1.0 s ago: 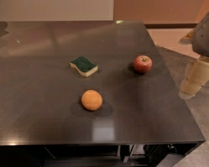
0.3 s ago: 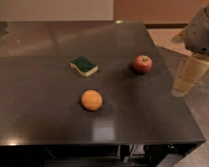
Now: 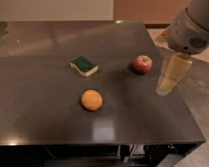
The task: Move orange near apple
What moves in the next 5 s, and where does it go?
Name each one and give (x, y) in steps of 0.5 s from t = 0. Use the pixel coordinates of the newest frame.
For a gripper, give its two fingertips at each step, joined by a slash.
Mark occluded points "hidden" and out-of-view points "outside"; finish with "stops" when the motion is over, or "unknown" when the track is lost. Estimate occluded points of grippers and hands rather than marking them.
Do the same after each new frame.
orange: (92, 100) (92, 100) (92, 100) (92, 100) (92, 100) (92, 100) (92, 99) (95, 94) (104, 84) (110, 76) (114, 70)
robot gripper: (162, 92)/(157, 40) (138, 97)/(131, 46) (119, 106)/(109, 54) (109, 114)/(97, 63) (104, 119)/(90, 70) (100, 120)/(88, 77) (98, 112)/(90, 85) (100, 103)/(95, 86) (107, 92)/(104, 76) (113, 82)/(110, 68) (117, 76)/(115, 63)

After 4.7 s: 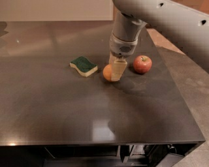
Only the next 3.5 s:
orange: (112, 73) (115, 68) (119, 63) (122, 60) (123, 60) (125, 61) (125, 60) (125, 58)
robot gripper: (115, 79)/(112, 66) (118, 74)/(116, 61) (121, 69)/(120, 57) (124, 65)/(123, 54) (125, 65)/(124, 54) (126, 66)/(125, 54) (126, 64)/(126, 53) (126, 63)/(126, 53)

